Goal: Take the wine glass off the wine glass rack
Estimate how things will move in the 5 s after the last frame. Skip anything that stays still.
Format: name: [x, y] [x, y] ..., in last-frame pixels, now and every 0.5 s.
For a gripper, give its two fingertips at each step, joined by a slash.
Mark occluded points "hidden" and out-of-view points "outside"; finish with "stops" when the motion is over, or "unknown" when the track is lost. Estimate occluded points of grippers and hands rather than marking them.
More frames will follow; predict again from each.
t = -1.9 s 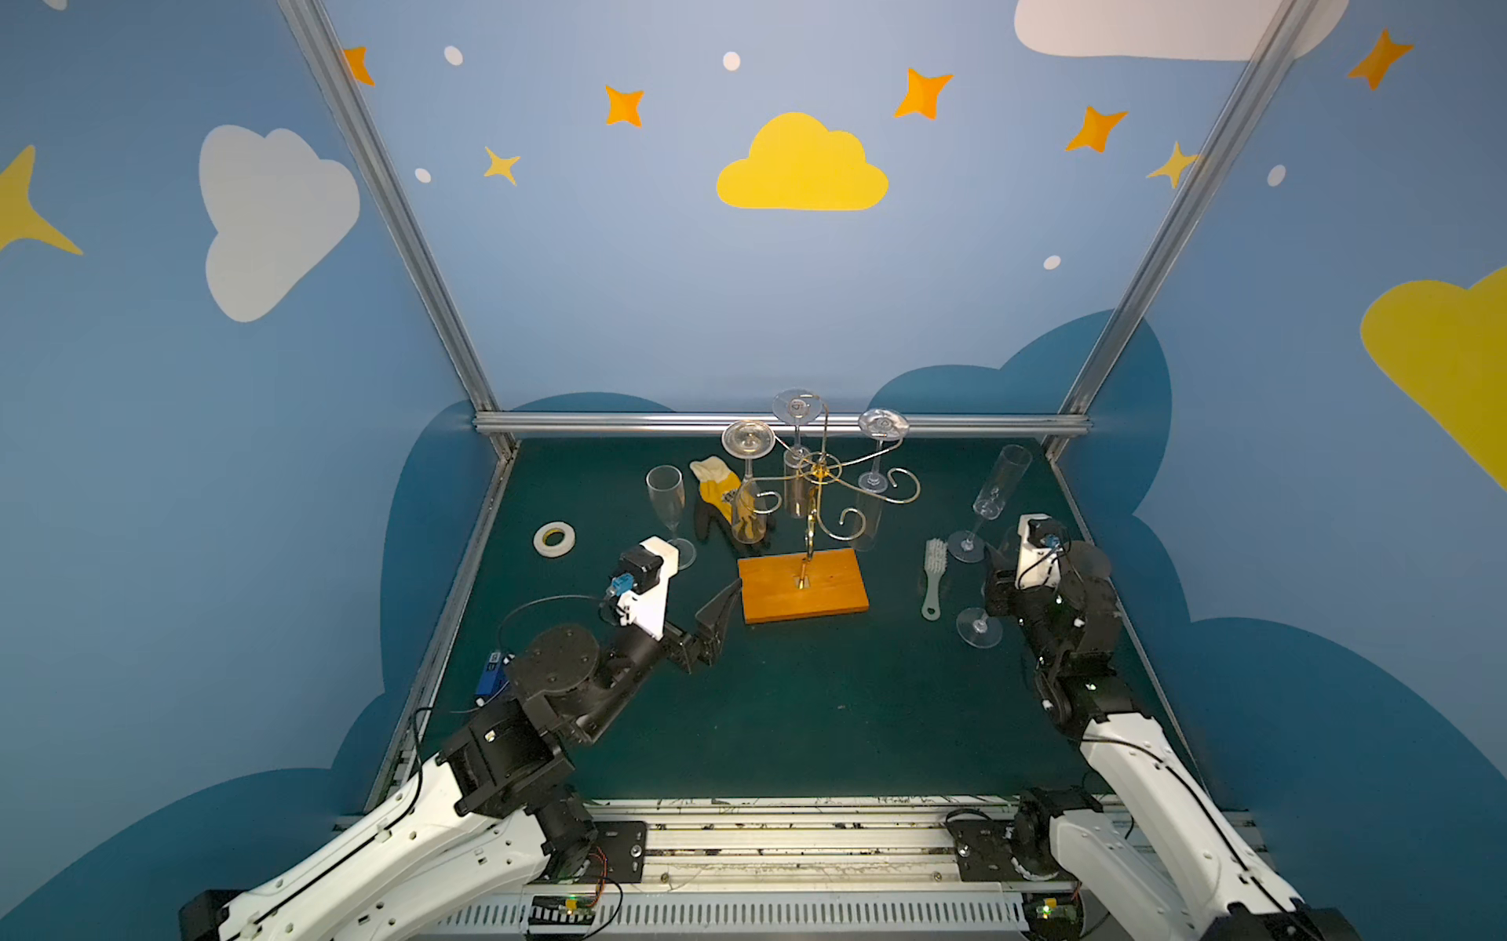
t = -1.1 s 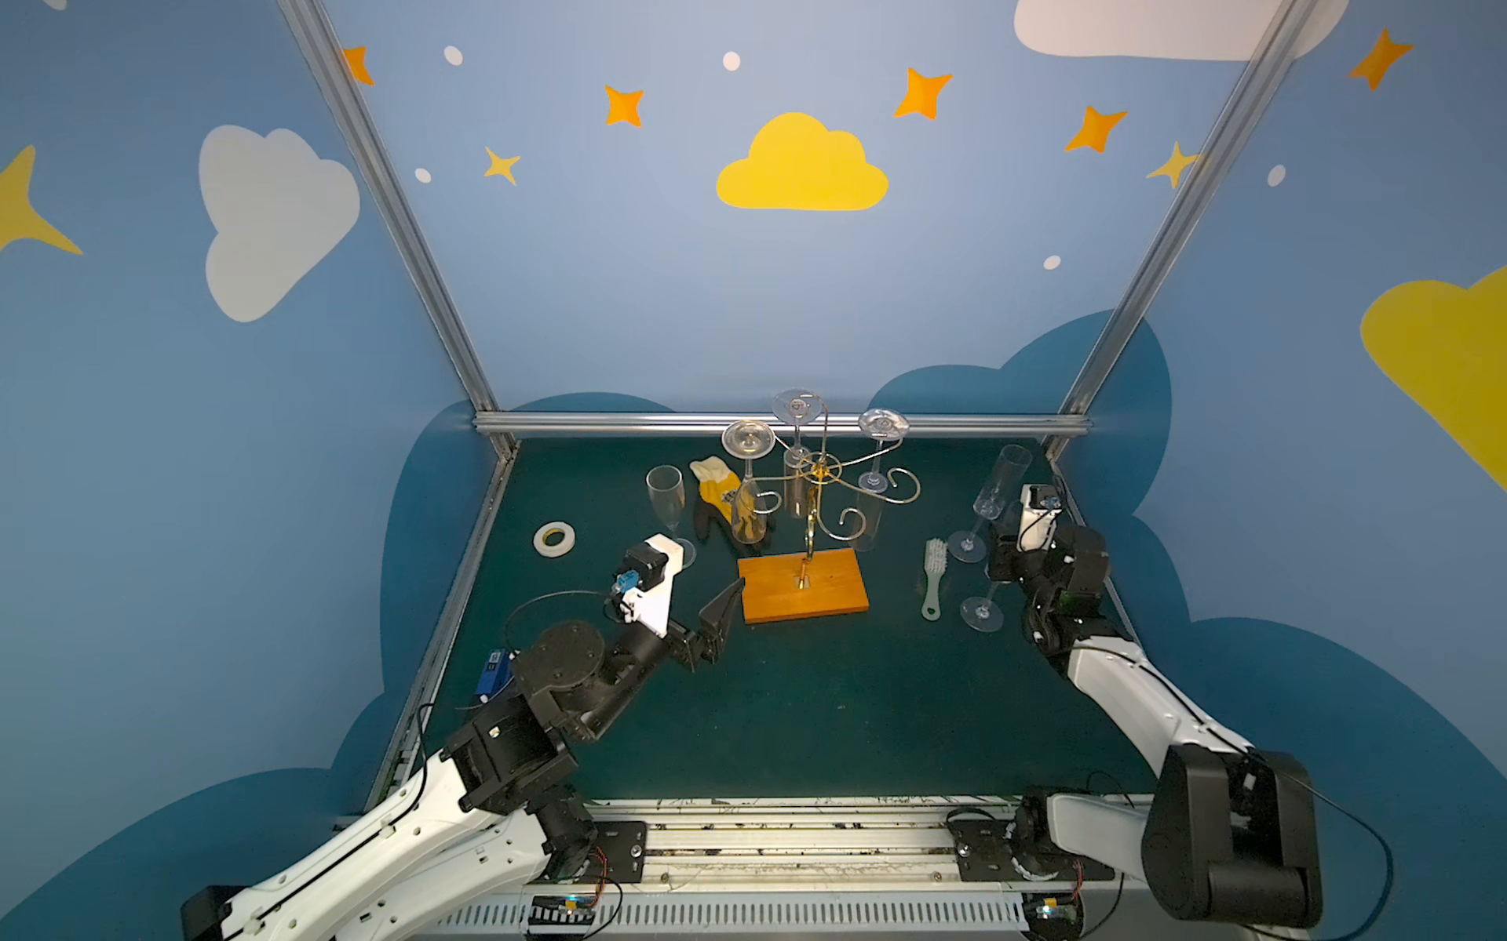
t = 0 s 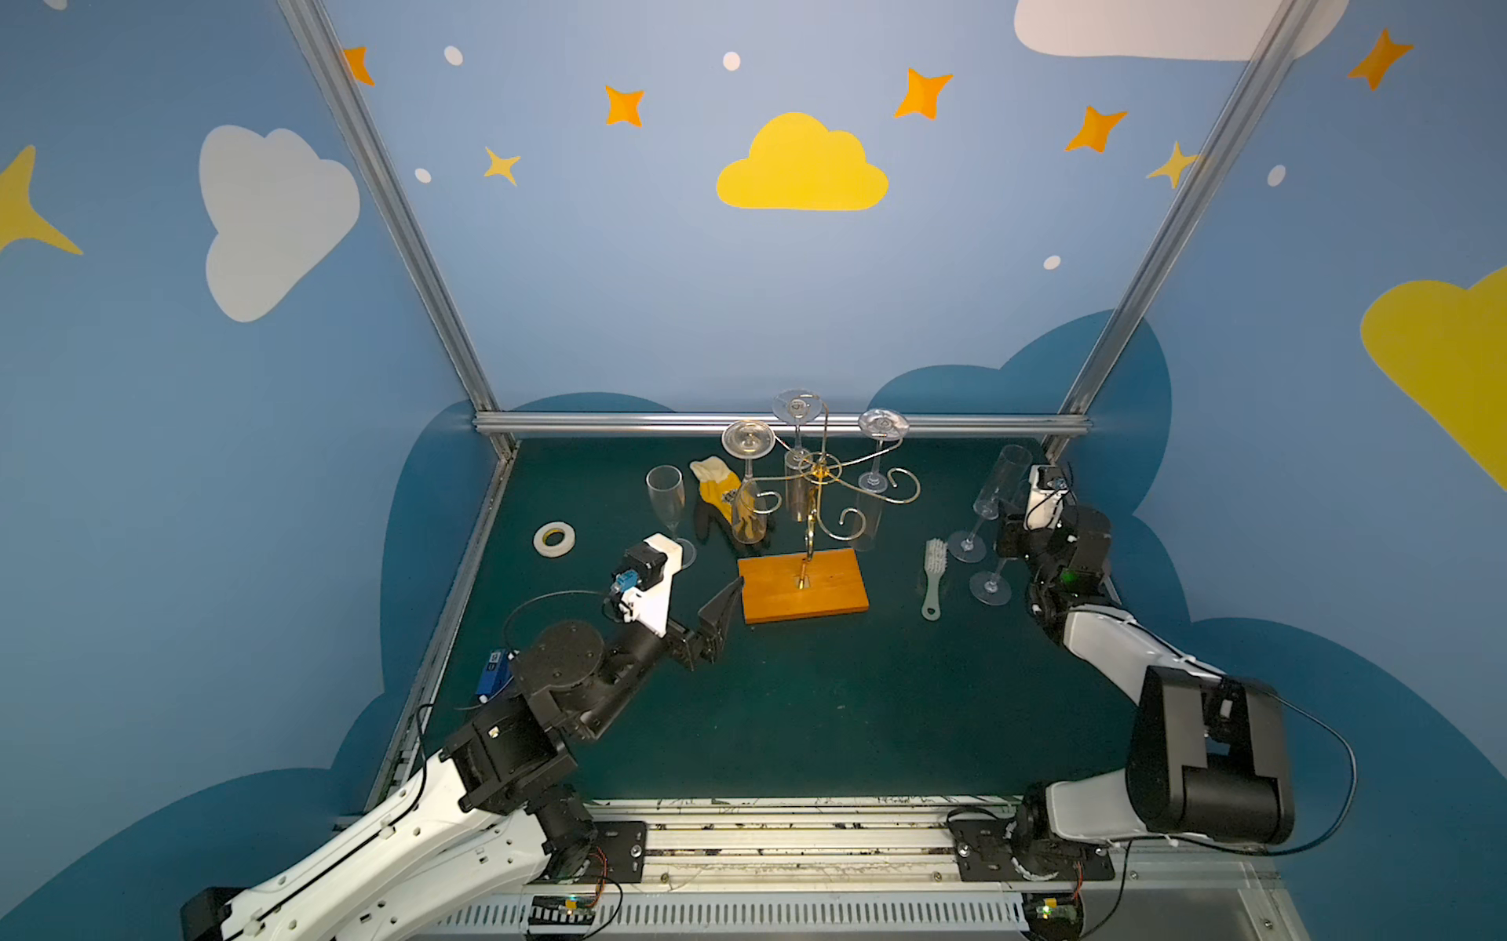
left gripper: [678, 546]/[746, 576] [671, 546]/[739, 576] [660, 548]/[728, 579] [649, 549]/[718, 582] [637, 550]/[708, 583] [625, 550]/[702, 582] [612, 549]/[693, 581] stops
right gripper: [1001, 501]/[1041, 499] [991, 501]/[1048, 499] [999, 492]/[1055, 491] [1008, 483]/[1062, 482] [1001, 472]/[1054, 469] [964, 453]/[1012, 447] [923, 426]/[956, 425] [900, 404]/[916, 410] [886, 403]/[900, 412] stops

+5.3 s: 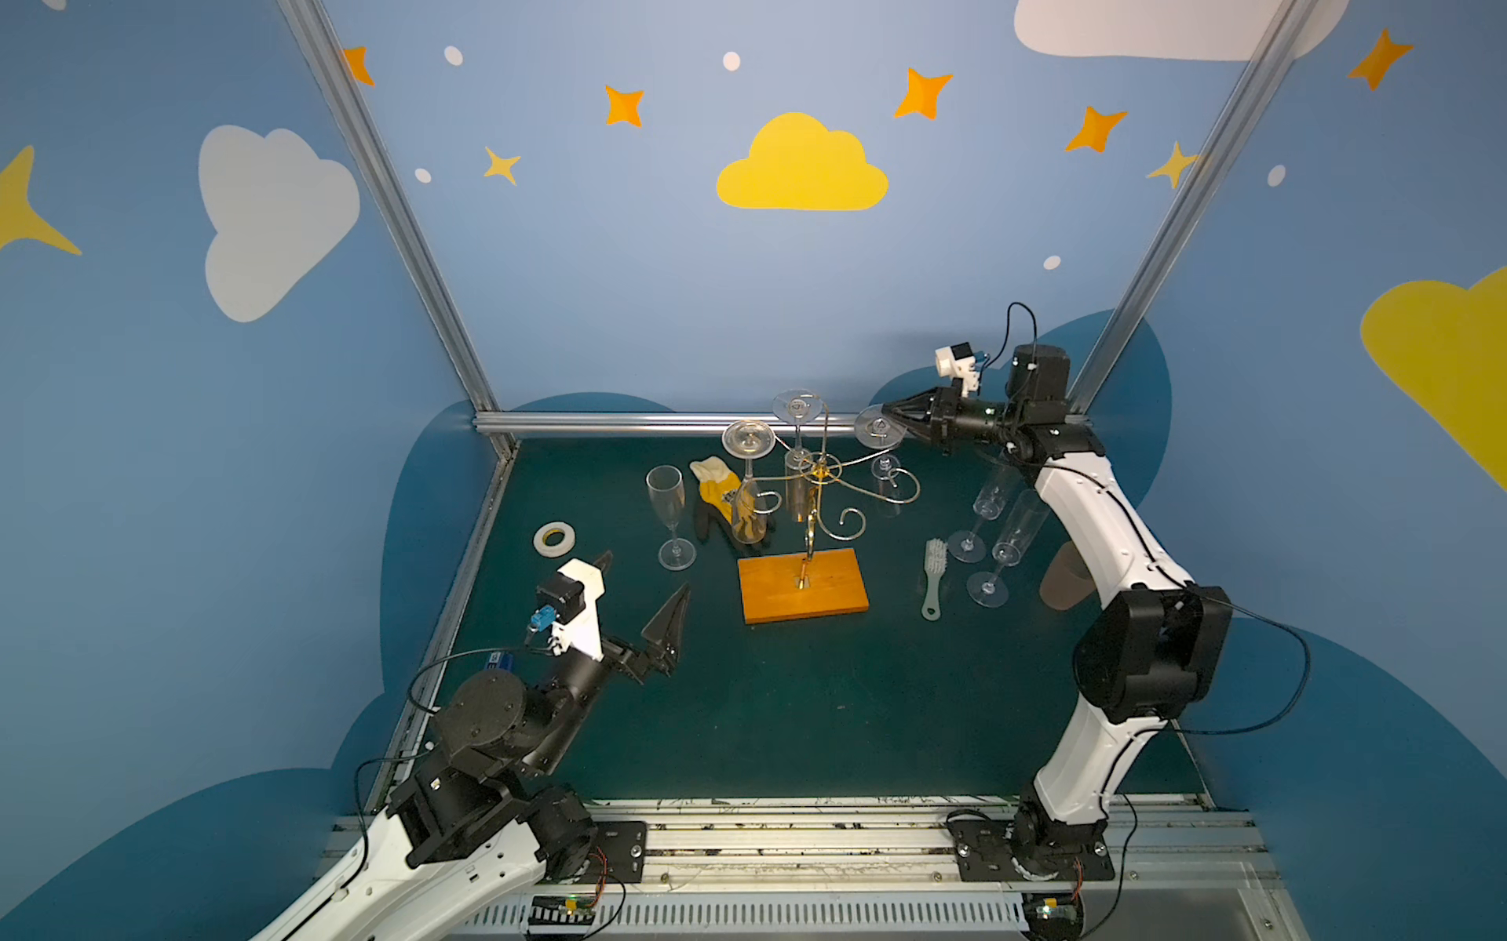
clear wine glass: [885, 475] [882, 479] [887, 477] [889, 478] [865, 482] [859, 437] [880, 393] [916, 374] [890, 411] [825, 459] [796, 470]
left gripper: [610, 550]/[690, 588] [612, 552]/[690, 590] [610, 554]/[687, 592] [604, 555]/[683, 593] [597, 559]/[675, 595] [599, 560]/[677, 593] [646, 519]/[716, 555] [705, 480]/[740, 501] [757, 481]/[765, 492] [790, 512]/[795, 524] [802, 529]/[806, 540]
right gripper: [881, 407]/[888, 414] [881, 407]/[888, 414] [891, 403]/[896, 410] [895, 402]/[900, 409] [870, 405]/[874, 412] [862, 363]/[867, 370] [887, 347]/[890, 354] [908, 391]/[909, 400] [874, 507]/[874, 515] [822, 589]/[822, 598] [802, 599]/[802, 626]

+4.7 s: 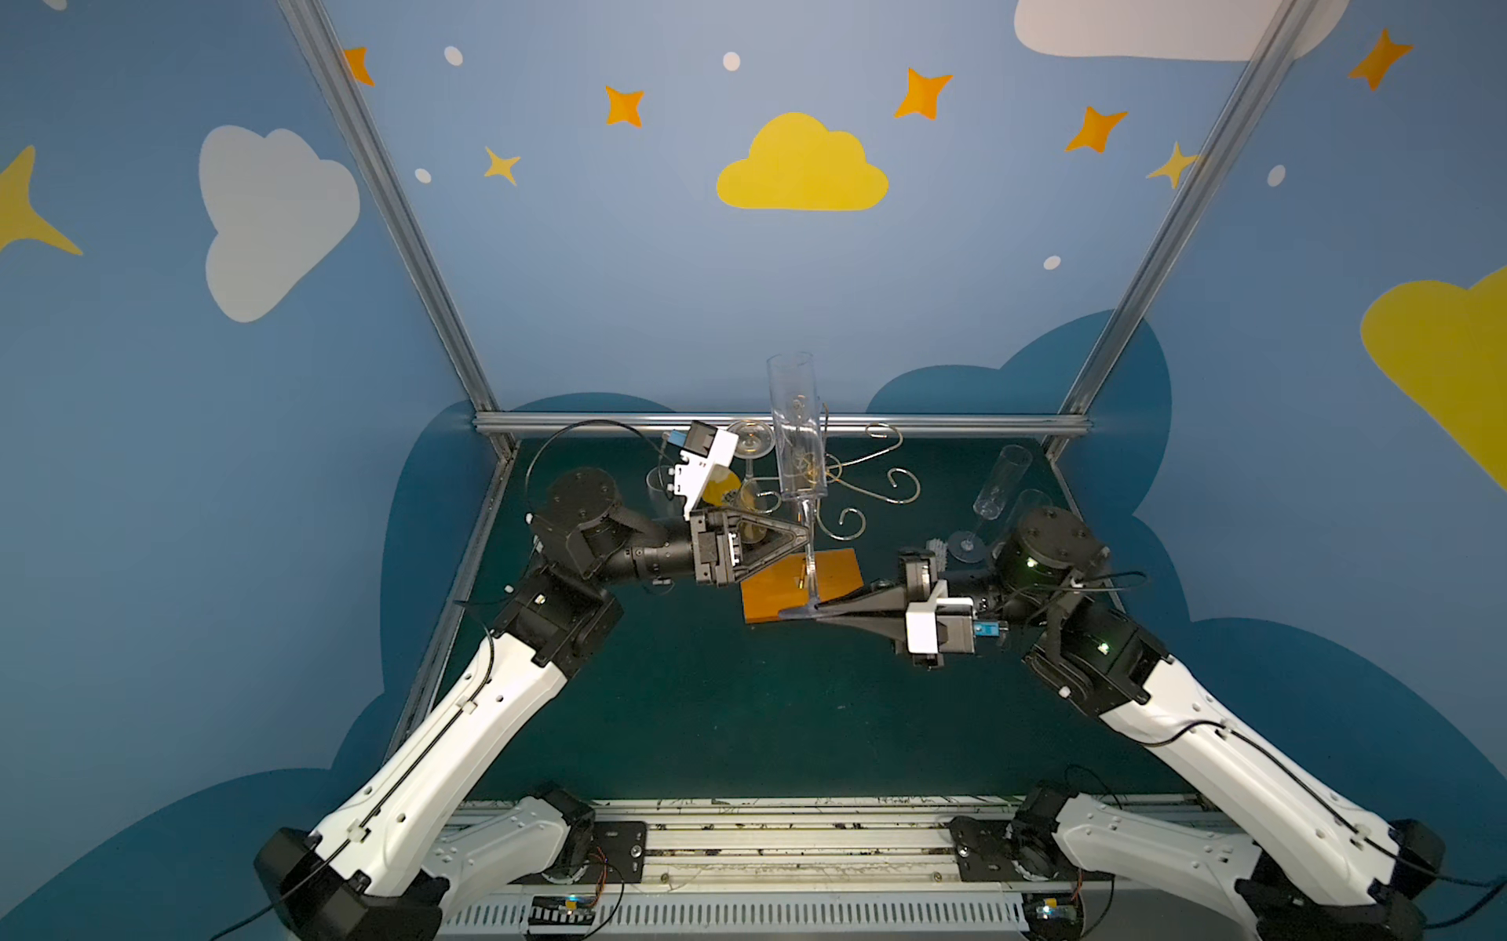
clear wine glass: [801, 473] [793, 469] [785, 464] [775, 459] [757, 473] [730, 497] [767, 523] [790, 539] [802, 546] [815, 553] [817, 559]
left gripper: [801, 527]/[805, 539] [802, 531]/[806, 541] [804, 535]/[807, 544] [803, 539]/[805, 546] [789, 546]/[791, 553] [755, 561]/[757, 568] [773, 579]/[777, 587] [784, 591]/[789, 598] [790, 594]/[795, 601] [796, 598]/[801, 605] [786, 582]/[806, 618]
right gripper: [805, 607]/[805, 616] [800, 594]/[800, 633] [795, 582]/[795, 650] [803, 576]/[803, 670] [875, 564]/[847, 654] [906, 513]/[860, 589] [880, 513]/[842, 581] [861, 512]/[830, 575] [848, 504]/[819, 550] [836, 496]/[808, 525] [838, 502]/[810, 529]

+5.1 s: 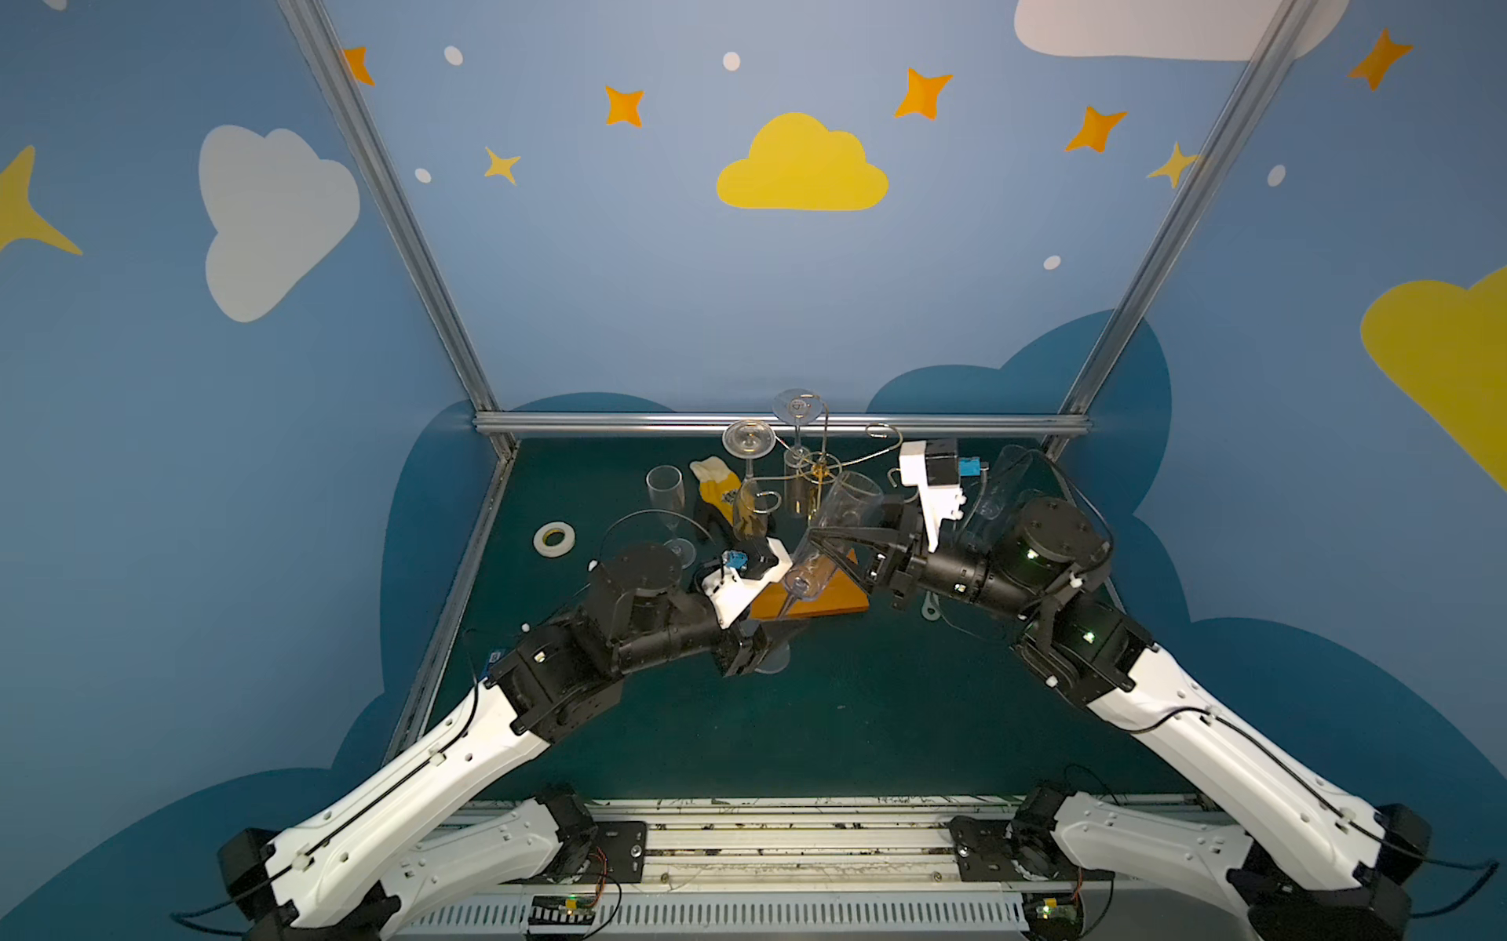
clear wine glass: [817, 560] [867, 574] [907, 595] [918, 595] [926, 566] [929, 538] [917, 509] [908, 489] stops
left gripper: [784, 579]/[808, 621] [765, 586]/[798, 626] [730, 572]/[777, 607] [728, 562]/[779, 598] [724, 556]/[777, 590] [723, 548]/[778, 580] [721, 536]/[778, 569] [718, 529]/[774, 561] [717, 527]/[771, 560] [704, 526]/[760, 558] [689, 525]/[747, 556]
right gripper: [838, 503]/[810, 529] [890, 532]/[859, 553] [925, 558]/[890, 579] [937, 565]/[897, 586] [945, 535]/[905, 550] [952, 506]/[914, 518] [941, 479]/[904, 488] [936, 463]/[900, 470] [940, 460]/[894, 468] [947, 457]/[895, 465] [954, 455]/[900, 462]

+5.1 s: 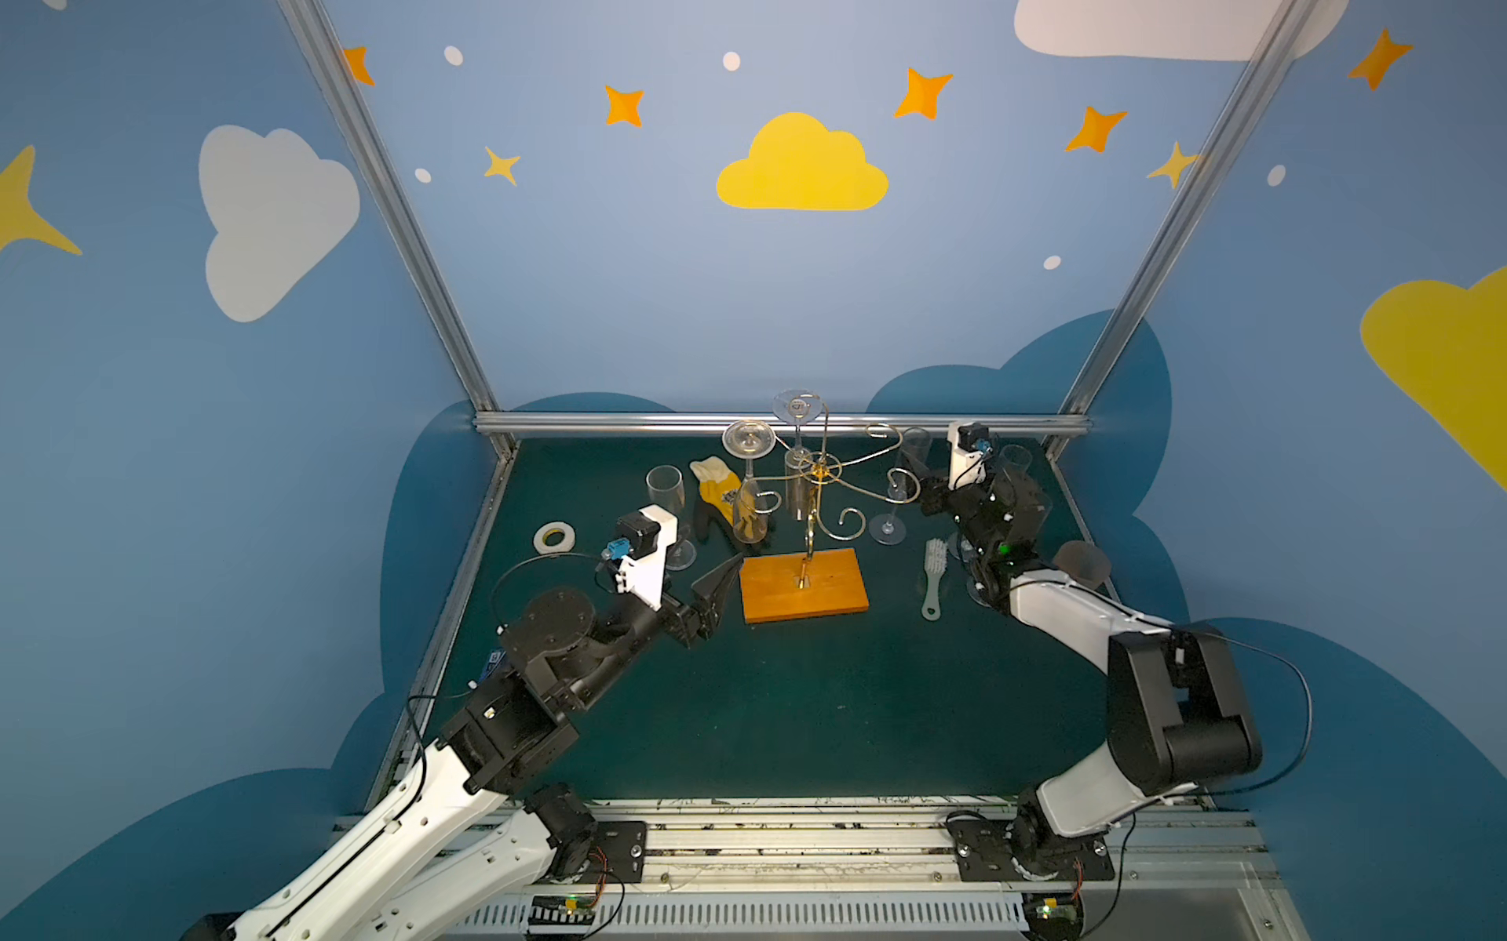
clear wine glass: [749, 492] [749, 492] [749, 492] [749, 492] [749, 492] [749, 493] [738, 482] [733, 475] [735, 468] [745, 453] [759, 477]
left gripper: [685, 525]/[744, 555] [656, 488]/[709, 506] [670, 451]/[710, 465] [690, 447]/[720, 461] [717, 434]/[733, 446] [733, 428]/[741, 436] [729, 431]/[736, 438] [728, 427]/[735, 434] [729, 417]/[736, 424] [742, 404]/[747, 409] [754, 425]/[759, 430]
right gripper: [956, 454]/[902, 461] [975, 473]/[923, 483] [1000, 525]/[949, 537] [994, 560]/[947, 574] [997, 568]/[951, 582] [1000, 574]/[955, 589] [1001, 574]/[956, 590] stops

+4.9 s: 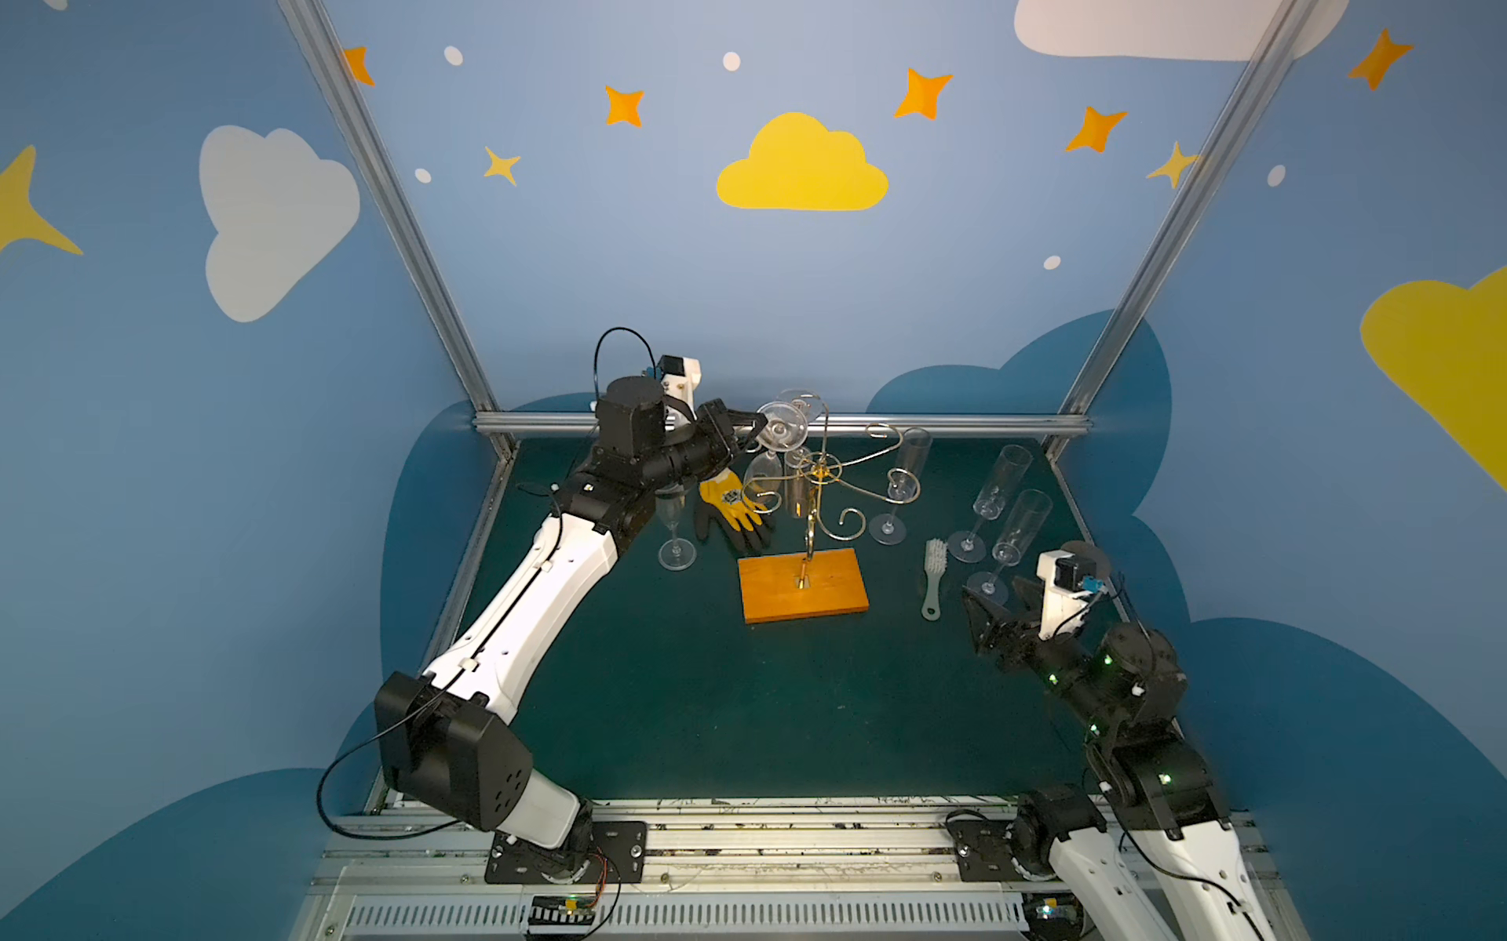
clear wine glass: [768, 470] [734, 496] [705, 500] [694, 495] [683, 489] [756, 482] [815, 484] [850, 493] [858, 493] [853, 503] [844, 531]
left gripper: [763, 416]/[768, 421] [730, 450]/[734, 454] [707, 470]/[712, 475] [704, 491]/[709, 498] [702, 513]/[706, 520] [777, 551]/[782, 559] [832, 577]/[837, 587] [855, 593]/[859, 603] [862, 597]/[864, 607] [839, 572]/[852, 592] [783, 514]/[823, 556]
right gripper: [1013, 576]/[963, 590] [1013, 576]/[963, 590] [1012, 570]/[962, 584] [1010, 558]/[960, 572] [1008, 546]/[958, 560] [973, 516]/[945, 532] [919, 509]/[907, 524] [863, 541]/[857, 553] [846, 549]/[842, 560] [841, 559]/[838, 568] [835, 580]/[832, 590]

